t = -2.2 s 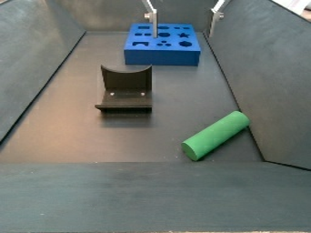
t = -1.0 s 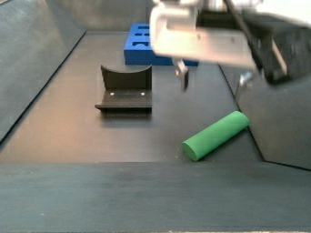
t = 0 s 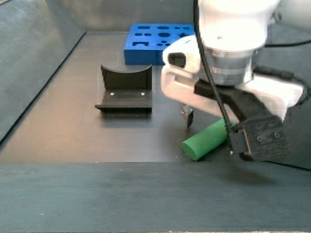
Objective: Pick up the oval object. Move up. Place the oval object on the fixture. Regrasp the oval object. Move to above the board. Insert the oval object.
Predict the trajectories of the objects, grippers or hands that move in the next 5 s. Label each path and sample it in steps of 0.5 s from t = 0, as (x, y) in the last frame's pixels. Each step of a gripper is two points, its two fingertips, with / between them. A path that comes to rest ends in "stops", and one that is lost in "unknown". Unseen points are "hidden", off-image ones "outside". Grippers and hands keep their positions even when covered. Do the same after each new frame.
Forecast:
green oval peg: (216, 135) (206, 135) (204, 135) (202, 131) (205, 120) (211, 100) (217, 78) (223, 54) (190, 21) (171, 21) (151, 20)
gripper: (191, 127)/(229, 143) (201, 132)/(218, 139) (198, 131)/(215, 138) (196, 129)/(213, 136) (198, 118)/(216, 126) (200, 103)/(220, 110) (205, 79)/(227, 87) (211, 54)/(236, 61) (181, 28)/(203, 30) (160, 13)/(181, 13) (143, 8)/(163, 8)

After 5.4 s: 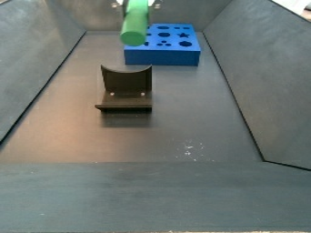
green oval peg: (136, 19) (129, 21) (125, 28) (127, 54) (126, 74) stops
gripper: (127, 22)/(146, 23) (114, 21)/(133, 22) (116, 25)/(134, 25) (118, 55)/(135, 55) (118, 79)/(133, 78) (108, 78)/(142, 78) (103, 57)/(140, 58) (104, 37)/(144, 38) (127, 40)/(166, 41) (151, 45)/(189, 47) (160, 47)/(190, 54)

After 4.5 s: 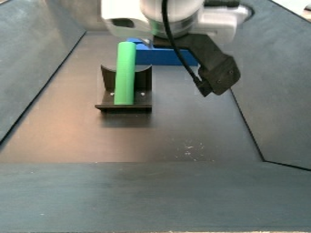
gripper: (151, 45)/(189, 47) (160, 47)/(190, 54) (162, 50)/(188, 56) (164, 52)/(184, 56) (166, 56)/(178, 52) (171, 59)/(175, 46) (174, 60)/(174, 46) (174, 60)/(176, 46) (163, 60)/(164, 45) (150, 59)/(149, 45) (140, 60)/(137, 46)

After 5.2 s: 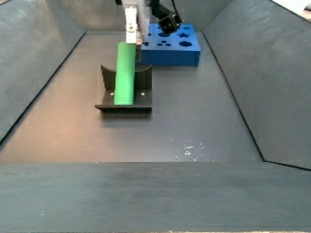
green oval peg: (125, 74) (120, 67) (114, 57) (106, 34) (96, 11) (117, 1) (158, 0) hidden hidden hidden hidden
gripper: (137, 60)/(133, 46) (129, 58)/(126, 49) (121, 41)/(115, 33) (113, 14)/(105, 1) outside outside outside outside outside outside outside

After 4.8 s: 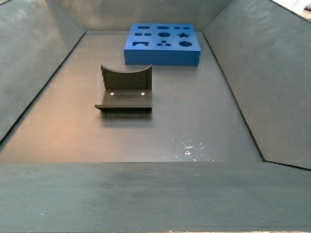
green oval peg: hidden hidden (161, 0) (164, 0) (165, 0) (166, 0) (162, 0) (161, 2) (163, 5) (162, 9) (161, 13)
gripper: outside outside outside outside outside outside outside outside outside outside outside/(162, 0)

